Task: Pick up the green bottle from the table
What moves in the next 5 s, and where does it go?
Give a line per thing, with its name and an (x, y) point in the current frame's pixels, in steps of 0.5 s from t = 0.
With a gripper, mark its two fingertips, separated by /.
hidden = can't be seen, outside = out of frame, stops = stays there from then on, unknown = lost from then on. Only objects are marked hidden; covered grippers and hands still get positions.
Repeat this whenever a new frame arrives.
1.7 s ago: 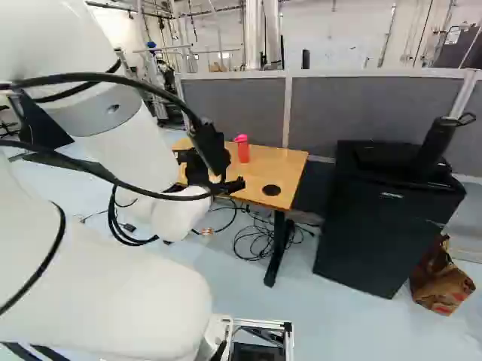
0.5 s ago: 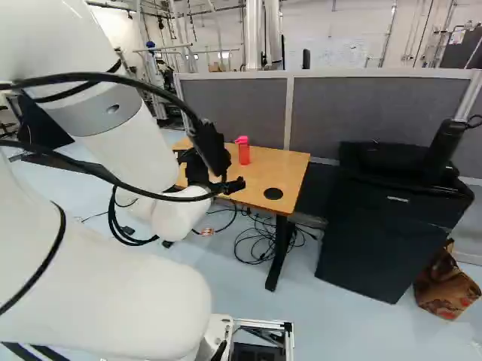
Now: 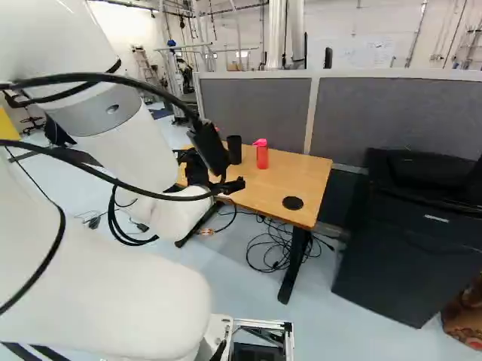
green bottle with orange cap: (215, 144) (222, 147) (229, 151) (236, 154) stops
black robot gripper: (209, 173)/(242, 180) (209, 173)/(242, 180) (209, 173)/(242, 180) (209, 173)/(242, 180) (210, 171)/(242, 178) (213, 166)/(243, 173) (218, 160)/(245, 167) (221, 157)/(246, 163) (225, 154)/(248, 160) (228, 152)/(251, 157) (231, 150)/(249, 155)

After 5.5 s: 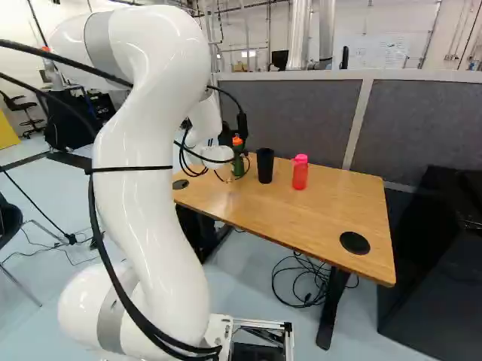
green bottle with orange cap: (238, 156) (237, 151) (236, 148) (233, 145) (231, 141) (229, 145) (228, 150) (226, 162) (223, 174) (221, 184) (221, 186)
black robot gripper: (232, 150)/(246, 153) (231, 145)/(245, 149) (229, 141)/(244, 145) (226, 138)/(242, 141) (224, 134)/(240, 138) (221, 137)/(239, 140) (220, 141)/(238, 145) (217, 153)/(236, 157) (213, 165)/(234, 169) (211, 174)/(232, 179) (211, 176)/(232, 180)

